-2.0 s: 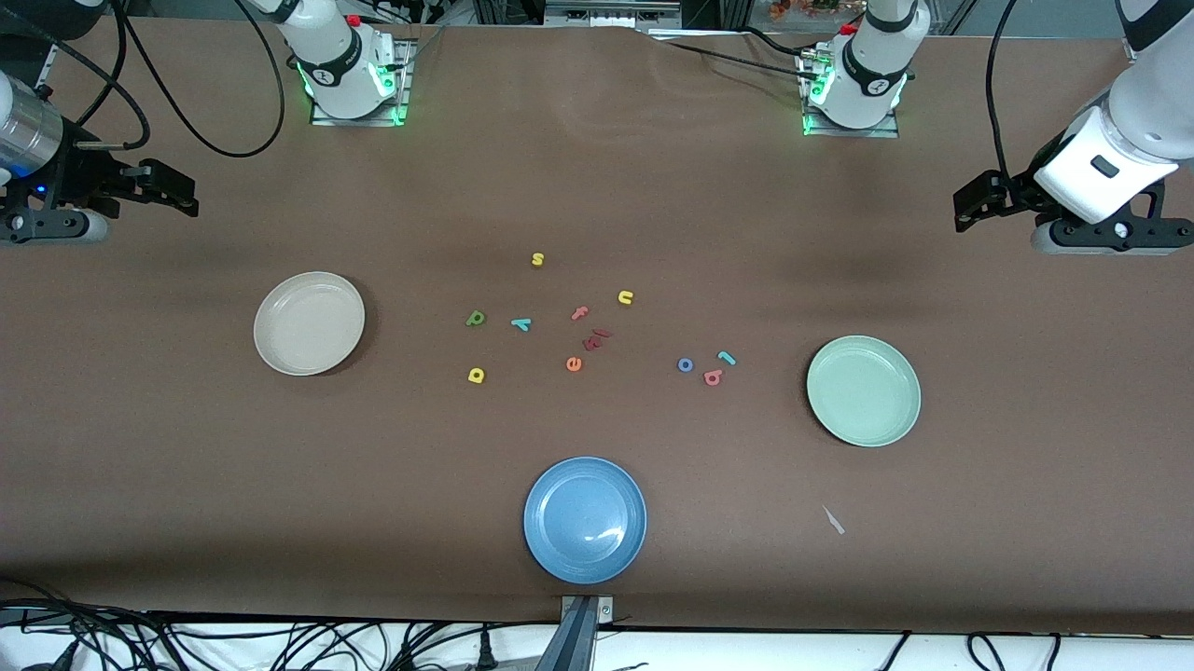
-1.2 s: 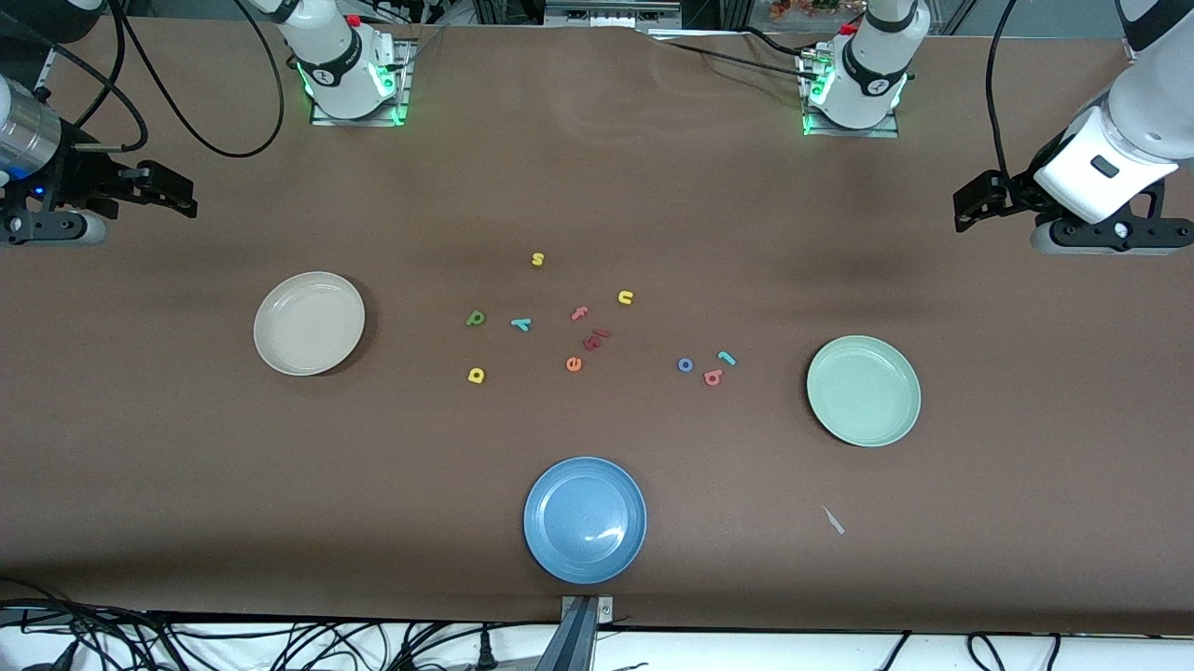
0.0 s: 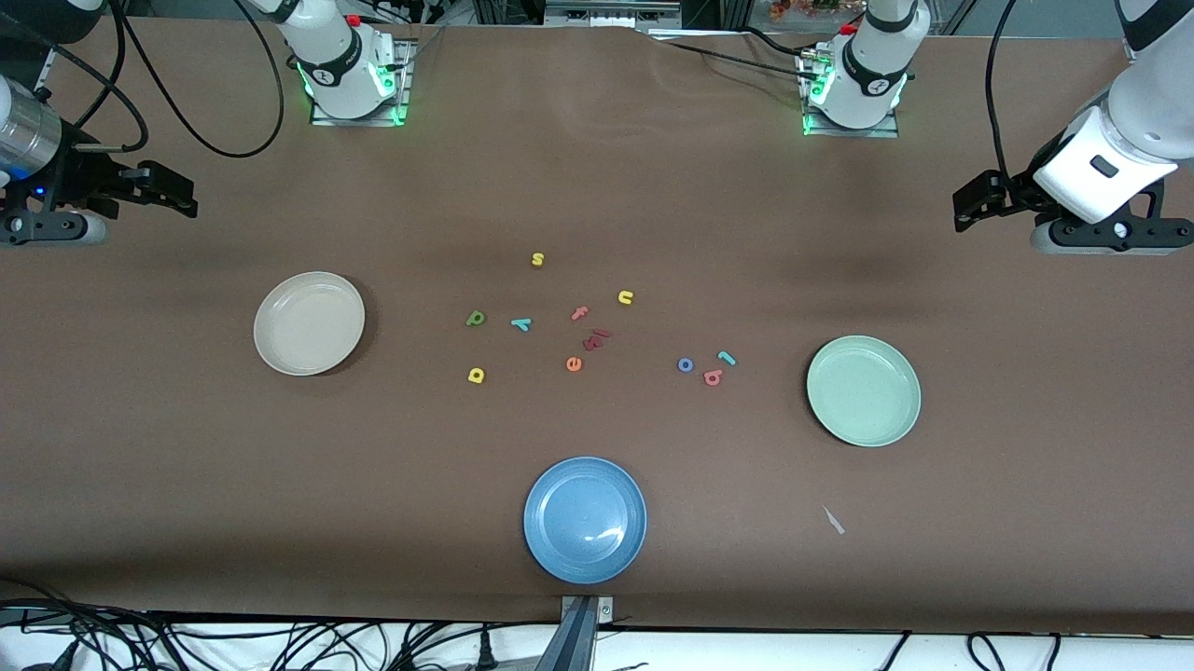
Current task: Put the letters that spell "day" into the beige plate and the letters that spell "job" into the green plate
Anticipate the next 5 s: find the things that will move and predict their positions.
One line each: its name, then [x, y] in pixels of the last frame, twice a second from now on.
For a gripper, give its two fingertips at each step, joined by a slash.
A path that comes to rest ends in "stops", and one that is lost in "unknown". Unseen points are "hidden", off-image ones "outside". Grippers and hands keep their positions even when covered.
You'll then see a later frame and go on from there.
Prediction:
robot's left gripper: [959, 224]/[1033, 225] [959, 224]/[1033, 225] [959, 224]/[1033, 225] [959, 224]/[1033, 225] [959, 224]/[1032, 225] [959, 224]/[1032, 225] [958, 224]/[1032, 225] [952, 222]/[1024, 224] [942, 227]/[1013, 229] [919, 227]/[990, 232] [867, 245]/[937, 252]
robot's right gripper: [121, 212]/[193, 211] [121, 212]/[193, 211] [121, 212]/[193, 211] [121, 212]/[192, 211] [121, 212]/[192, 211] [121, 212]/[192, 211] [121, 212]/[192, 211] [122, 210]/[193, 209] [128, 213]/[198, 212] [155, 206]/[223, 207] [208, 193]/[277, 195]

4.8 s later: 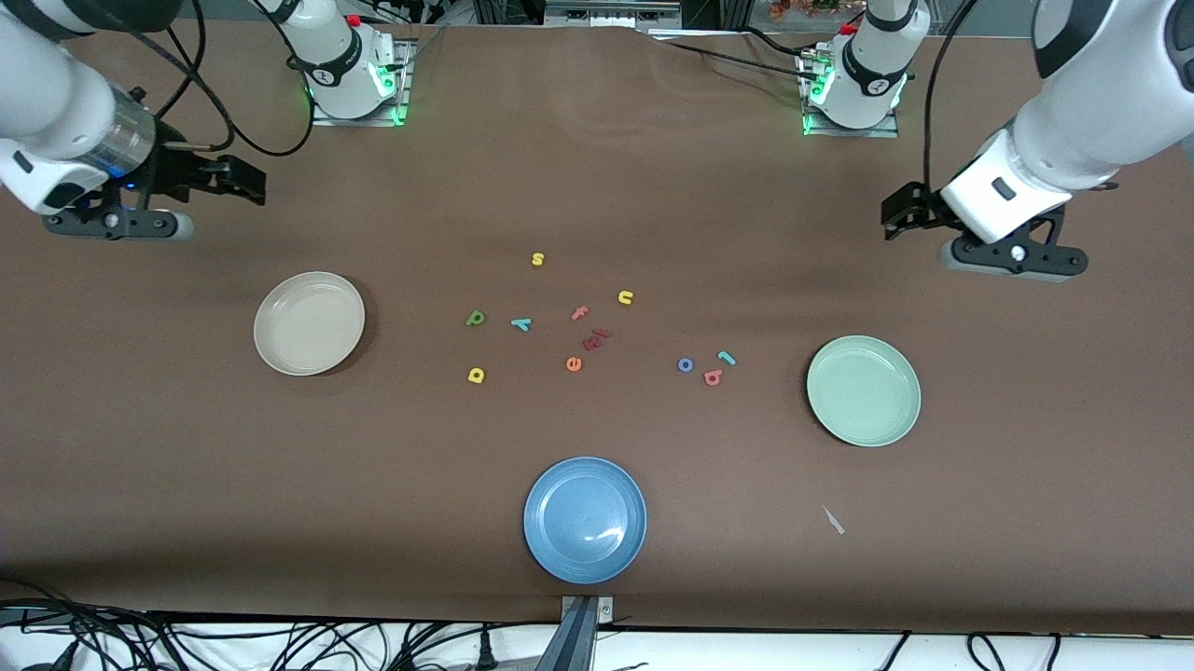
robot's left gripper: [893, 232]/[963, 240] [800, 283]/[868, 287] [748, 340]/[810, 342] [765, 365]/[822, 352] [768, 377]/[816, 346] [737, 370]/[778, 341] [727, 362]/[751, 345] [718, 363]/[737, 347] [719, 360]/[737, 343] [725, 354]/[729, 350] [767, 349]/[772, 345]
robot's right gripper: [188, 196]/[257, 199] [261, 184]/[329, 190] [376, 223]/[436, 236] [422, 264]/[472, 274] [443, 283]/[489, 294] [454, 297]/[498, 306] [450, 310]/[494, 318] [452, 314]/[494, 322] [460, 320]/[489, 325] [464, 321]/[485, 326] [470, 323]/[483, 326]

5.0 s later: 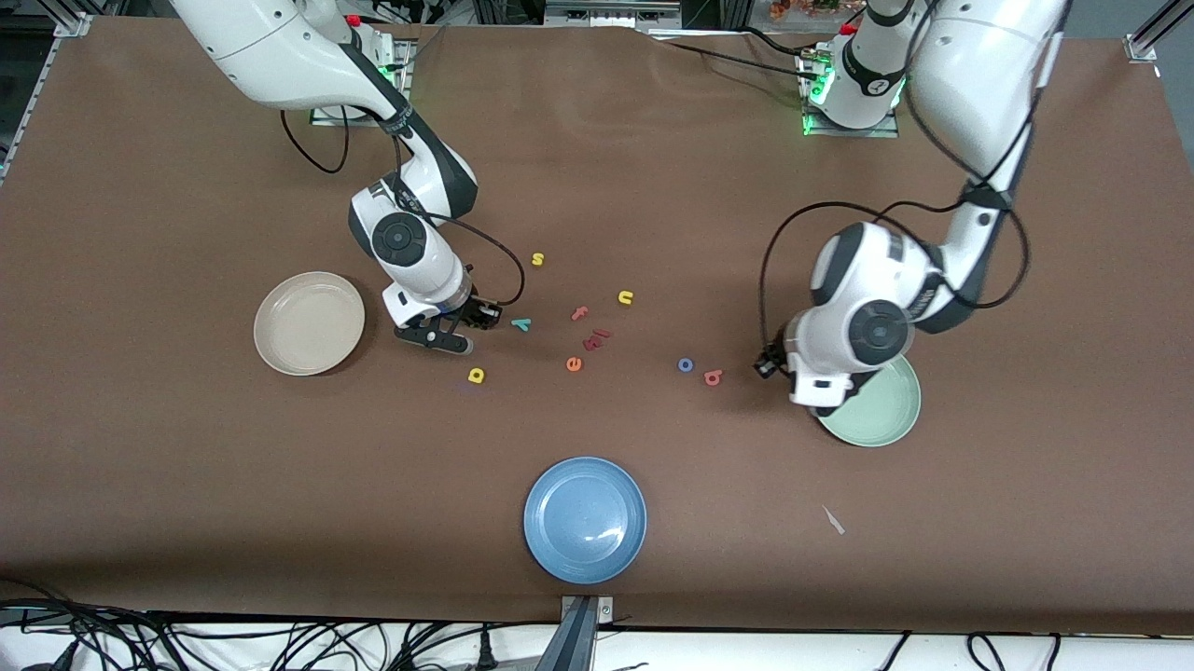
robot's left gripper: [768, 349]/[773, 345] [836, 349]/[842, 346] [853, 369]/[858, 366] [851, 383]/[859, 379] [844, 405]/[880, 383] [762, 401]/[807, 381] [705, 384]/[746, 365] [702, 379]/[728, 364] [702, 387]/[726, 372] [705, 386]/[722, 375] [709, 382]/[712, 380]
robot's right gripper: [470, 323]/[483, 326] [457, 323]/[470, 326] [379, 333]/[394, 334] [327, 338]/[342, 337] [321, 334]/[367, 329] [377, 341]/[425, 342] [443, 353]/[489, 364] [446, 366]/[491, 375] [451, 366]/[489, 374] [458, 370]/[480, 375] [464, 372]/[477, 375]

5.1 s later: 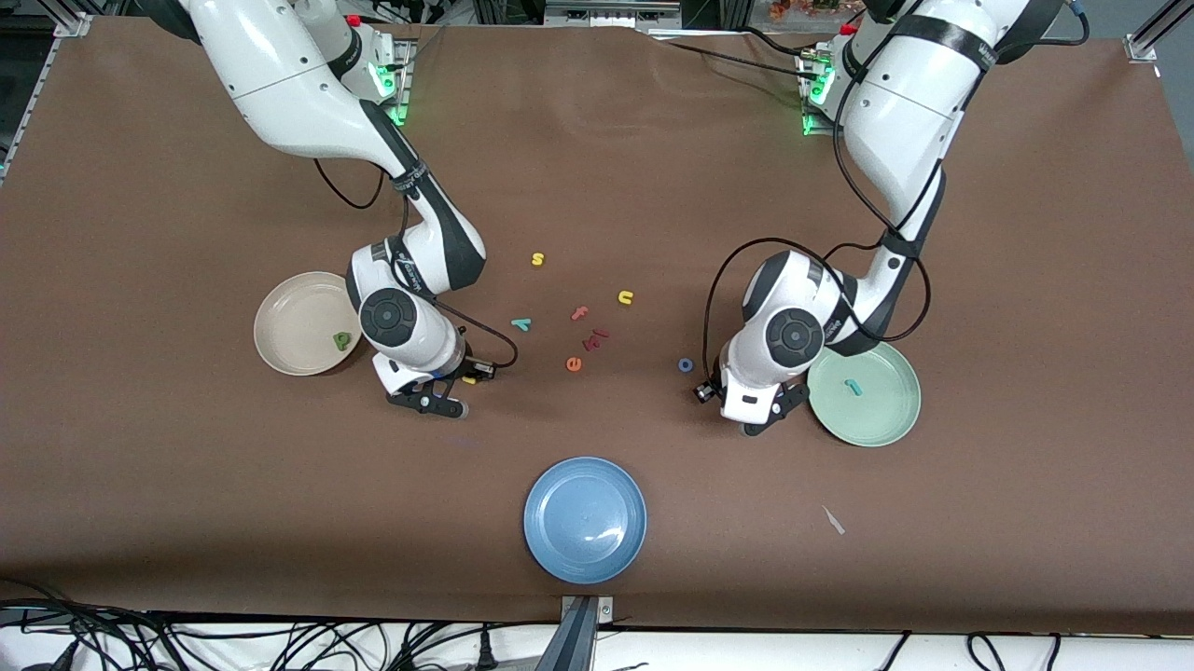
yellow letter a: [470, 376] [433, 378] hidden hidden hidden [317, 341] stops
robot's left gripper: [712, 384]/[715, 382] [800, 395]/[803, 392] [870, 394]/[874, 392] [846, 395]/[869, 383] [790, 395]/[833, 369] [712, 379]/[750, 352] [669, 370]/[698, 347] [677, 378]/[704, 358] [675, 375]/[700, 356] [681, 370]/[691, 363] [685, 373]/[694, 366]
robot's right gripper: [464, 373]/[477, 376] [422, 372]/[436, 374] [355, 340]/[370, 339] [309, 331]/[332, 326] [329, 324]/[377, 320] [406, 309]/[453, 314] [458, 299]/[507, 295] [473, 304]/[518, 283] [487, 329]/[524, 298] [492, 338]/[524, 303] [498, 336]/[526, 305]

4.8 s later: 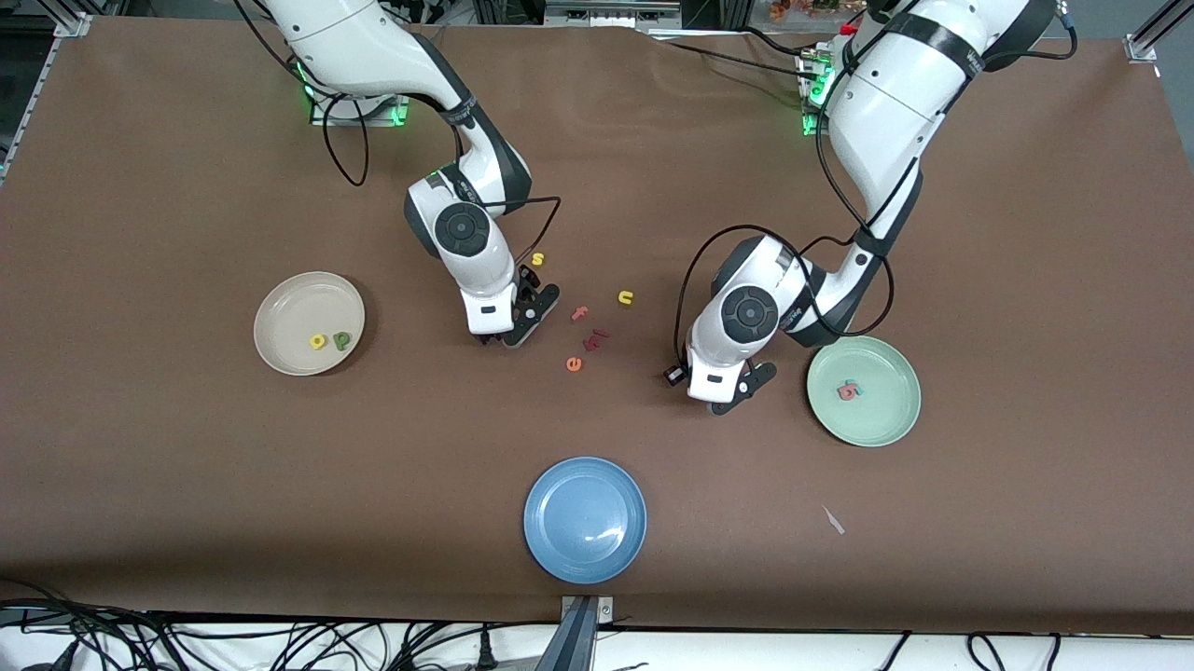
robot's left gripper: [682, 370]/[692, 363] [723, 385]/[734, 377] [838, 398]/[851, 392] [861, 392]/[876, 387] [849, 399]/[887, 386] [871, 421]/[923, 405] [912, 380]/[977, 373] [944, 286]/[1023, 294] [965, 277]/[1040, 288] [982, 243]/[1060, 252] [988, 236]/[1064, 249]
robot's right gripper: [496, 336]/[526, 304] [503, 333]/[524, 309] [508, 332]/[524, 313] [511, 331]/[525, 315] [511, 330]/[525, 315] [516, 326]/[521, 321] [506, 331]/[512, 326] [402, 338]/[408, 335] [320, 345]/[328, 343] [304, 352]/[340, 344] [316, 329]/[371, 322]

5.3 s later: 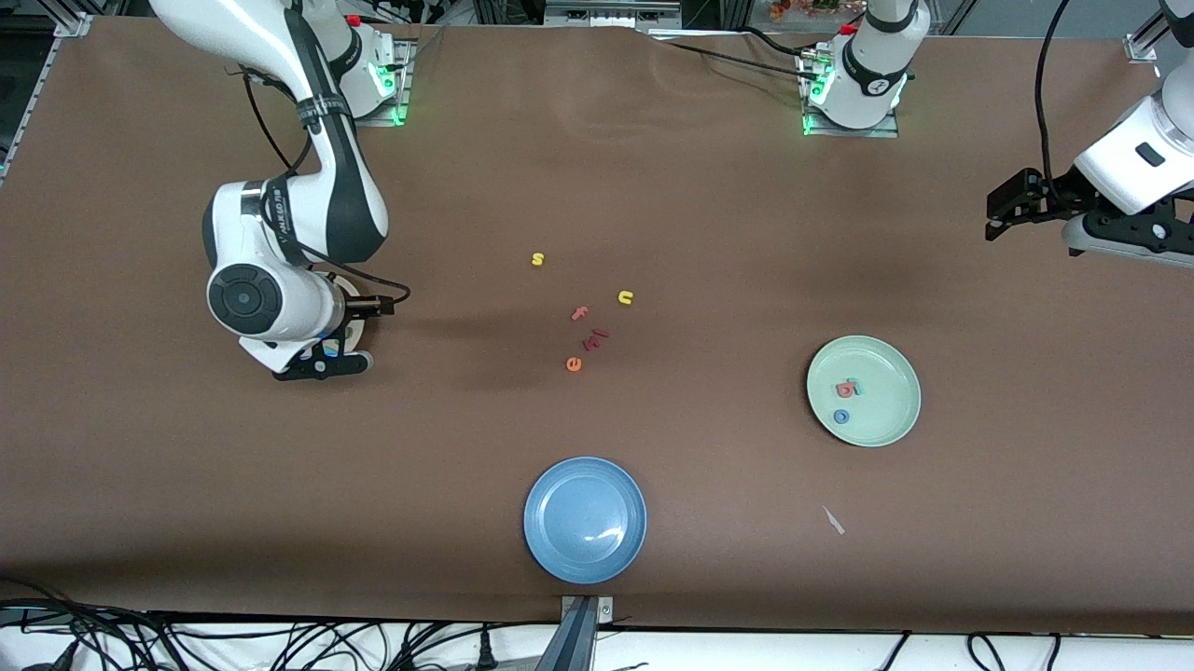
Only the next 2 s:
robot's right gripper: [322, 313]/[378, 309] [294, 273]/[357, 264] [191, 221]/[262, 217] [139, 206]/[210, 204] [127, 208]/[198, 206]

